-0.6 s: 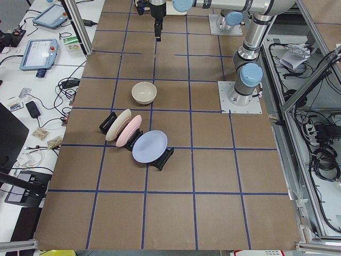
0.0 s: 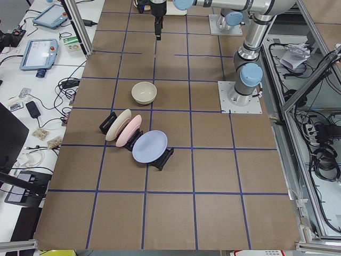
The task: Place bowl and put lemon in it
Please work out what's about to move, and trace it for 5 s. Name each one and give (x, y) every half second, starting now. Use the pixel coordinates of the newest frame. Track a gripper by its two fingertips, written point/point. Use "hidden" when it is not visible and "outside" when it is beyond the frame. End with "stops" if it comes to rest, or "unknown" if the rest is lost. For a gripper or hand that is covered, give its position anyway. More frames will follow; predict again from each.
cream bowl: (144, 93) (144, 93) (144, 93) (144, 93) (144, 93) (144, 93) (146, 78) (148, 63) (150, 48) (152, 48) (153, 49)
right black gripper (nearer arm): (159, 41)/(158, 37) (150, 64)/(150, 60) (142, 87)/(141, 83) (139, 104)/(139, 99) (141, 109)/(142, 105) (142, 108)/(142, 105) (144, 91)/(144, 89) (146, 75)/(146, 72) (147, 58)/(147, 56) (150, 58)/(150, 55) (152, 58)/(152, 56)
left black gripper (farther arm): (157, 35)/(157, 32) outside outside outside outside outside outside outside (147, 4)/(147, 1) outside outside

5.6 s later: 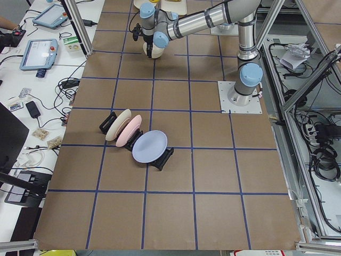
yellow lemon: (153, 0) (153, 14) (153, 28) (153, 38) (154, 45) (155, 47) (154, 48) stops
right black gripper (nearer arm): (150, 58)/(150, 54) (153, 52)/(153, 49) (157, 47)/(157, 43) (158, 44)/(158, 41) stops
left black gripper (farther arm): outside outside (153, 37)/(153, 34) (154, 40)/(154, 37) (154, 46)/(154, 43) (154, 49)/(154, 45) (154, 46)/(154, 43) (155, 42)/(155, 39) (155, 39)/(155, 36) stops

